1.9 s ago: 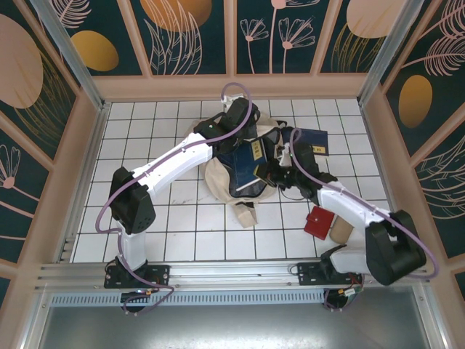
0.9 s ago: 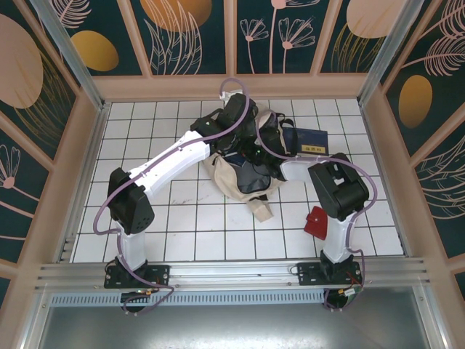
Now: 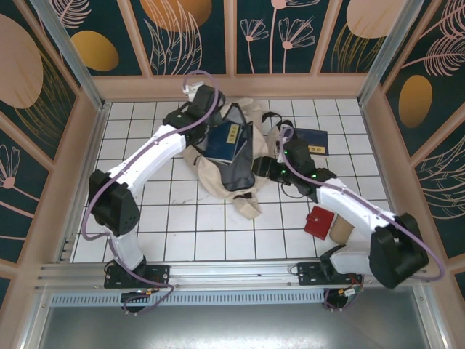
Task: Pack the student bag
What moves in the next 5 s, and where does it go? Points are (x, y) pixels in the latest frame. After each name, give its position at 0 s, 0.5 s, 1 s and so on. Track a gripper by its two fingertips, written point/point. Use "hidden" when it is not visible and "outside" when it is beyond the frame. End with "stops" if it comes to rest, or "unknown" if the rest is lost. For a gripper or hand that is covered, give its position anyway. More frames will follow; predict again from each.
beige backpack: (227, 151) (199, 158) (196, 160) stops
dark blue book with yellow label: (222, 142) (191, 150) hidden hidden hidden hidden hidden hidden hidden hidden hidden
dark blue book with yellow label: (305, 142) (305, 142) (305, 142) (299, 164) (291, 178) (285, 183) (276, 181) (272, 180) stops
robot's left gripper: (206, 111)/(206, 111) (179, 131)/(179, 131) (170, 145)/(186, 139) (185, 134)/(207, 128) (219, 142)/(239, 140) (252, 164)/(265, 164) (255, 175)/(266, 174) (252, 180)/(263, 179) (254, 180)/(264, 178) (255, 179)/(262, 176) (262, 187)/(267, 185)
robot's right gripper: (255, 166)/(268, 169) (298, 137)/(310, 146) (288, 129)/(299, 136) (281, 159)/(295, 163) (296, 168)/(309, 175) (303, 184)/(310, 189) (288, 178)/(293, 181) (286, 175)/(295, 181) (280, 189)/(287, 193) stops

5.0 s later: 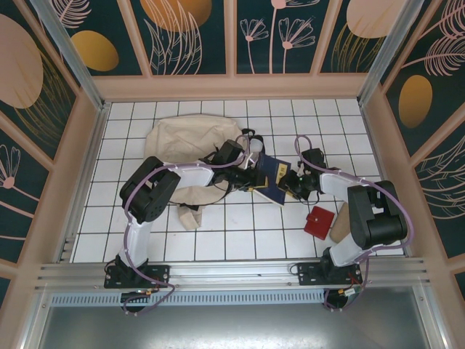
beige backpack: (195, 160) (195, 160) (195, 160) (196, 158) (200, 150) (205, 142) (207, 139) (207, 138) (207, 137) (206, 137) (203, 144)
dark blue book with yellow label: (271, 179) (253, 160) (186, 110) (137, 130) (161, 138) (185, 146) (206, 151) (224, 154) (225, 149) (218, 142) (211, 142)
robot's left gripper: (262, 187)/(267, 185) (254, 174)/(255, 173) (185, 122)/(187, 121) (139, 143)/(141, 141) (141, 148)/(142, 147) (167, 155)/(169, 154) (206, 176)/(207, 175) (221, 173)/(222, 172) (222, 158)/(223, 157) (213, 148)/(214, 146) (205, 154)/(211, 142)
robot's right gripper: (280, 187)/(286, 191) (280, 178)/(290, 185) (227, 164)/(240, 165) (187, 189)/(195, 187) (208, 166)/(208, 166) (212, 120)/(212, 120) (217, 107)/(217, 107) (211, 106)/(211, 106) (210, 111)/(210, 111) (205, 114)/(205, 114) (199, 119)/(199, 119)

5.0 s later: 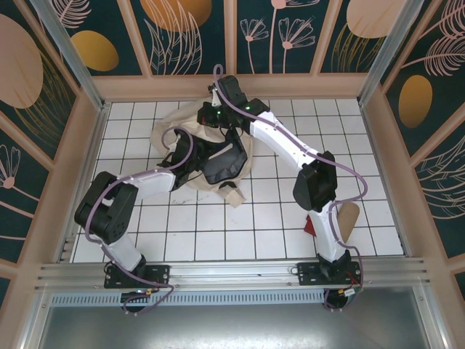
beige backpack: (203, 144) (206, 145) (207, 145) (209, 145) (208, 147) (209, 147) (213, 147) (222, 147) (230, 147) (236, 145) (239, 143)
dark blue book with yellow label: (211, 142) (212, 145) (210, 148) (208, 151) hidden hidden hidden hidden hidden hidden hidden
robot's left gripper: (205, 154)/(211, 142) (199, 169)/(208, 156) (172, 149)/(185, 139) (180, 140)/(198, 133) (170, 145)/(189, 136) (160, 165)/(178, 153) (165, 156)/(182, 144) (165, 157)/(182, 146) (171, 163)/(185, 153) (175, 162)/(188, 152) (168, 166)/(182, 155)
robot's right gripper: (199, 119)/(199, 119) (213, 109)/(213, 109) (215, 122)/(215, 122) (215, 134)/(215, 134) (219, 150)/(230, 150) (243, 145)/(256, 147) (253, 142)/(262, 145) (253, 146)/(254, 146) (283, 130)/(284, 130) (256, 125)/(266, 128) (218, 173)/(225, 178)

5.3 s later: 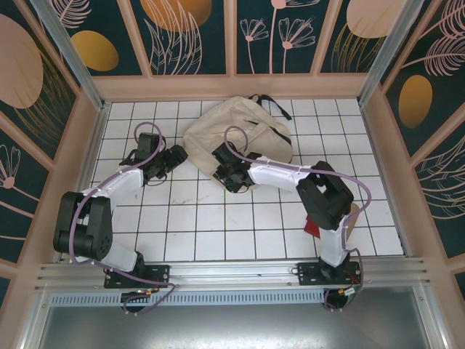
robot's left gripper: (169, 166)/(183, 155) (174, 165)/(187, 155) (178, 165)/(191, 155) (203, 172)/(214, 163) (210, 166)/(218, 157) (216, 164)/(218, 163) (214, 163)/(215, 163) (206, 170)/(216, 160) (214, 172)/(218, 165) (216, 166)/(217, 166) (208, 167)/(208, 167)
robot's right gripper: (220, 177)/(226, 183) (219, 176)/(224, 180) (223, 179)/(224, 179) (225, 174)/(225, 174) (225, 175)/(225, 176) (227, 172)/(227, 172) (235, 171)/(235, 171) (233, 168)/(233, 168) (232, 168)/(232, 168) (237, 171)/(237, 172) (245, 174)/(245, 174)

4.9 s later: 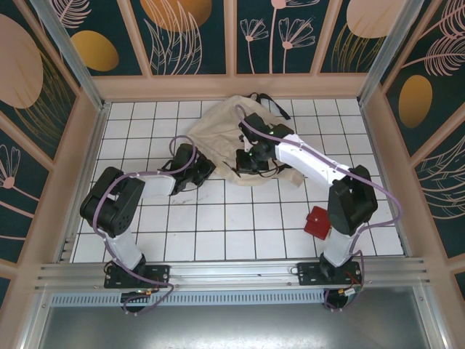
robot's left gripper: (213, 167)/(213, 167) (207, 166)/(207, 166) (207, 167)/(207, 167) (207, 167)/(207, 167) (206, 167)/(206, 167) (206, 167)/(206, 167) (206, 168)/(206, 168) (203, 167)/(204, 167) (204, 167)/(204, 167) (204, 168)/(204, 167) (199, 171)/(205, 165)
robot's right gripper: (241, 171)/(241, 171) (239, 177)/(245, 177) (228, 177)/(235, 176) (230, 173)/(230, 173) (228, 173)/(230, 173) (230, 172)/(231, 172) (235, 174)/(236, 174) (233, 178)/(242, 176) (227, 177)/(238, 176) (228, 178)/(233, 178) (232, 176)/(232, 176)

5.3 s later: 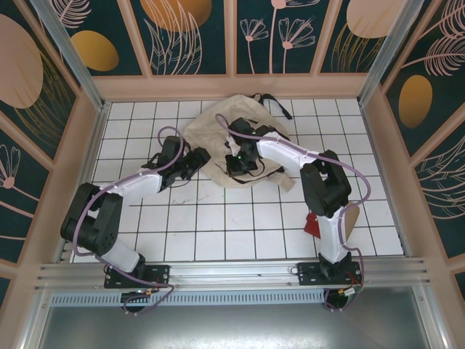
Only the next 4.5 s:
robot's left gripper: (198, 166)/(208, 157) (213, 169)/(220, 163) (215, 173)/(220, 168) (218, 170)/(218, 170) (219, 170)/(219, 170) (217, 168)/(217, 168) (213, 167)/(213, 167) (207, 167)/(207, 167) (202, 164)/(202, 164) (193, 157)/(193, 157)
robot's right gripper: (232, 175)/(232, 175) (231, 177)/(231, 177) (230, 176)/(230, 176) (233, 173)/(233, 173) (237, 170)/(237, 170) (236, 173)/(236, 173) (244, 178)/(244, 178) (254, 173)/(254, 173) (256, 172)/(256, 172) (264, 169)/(265, 169)

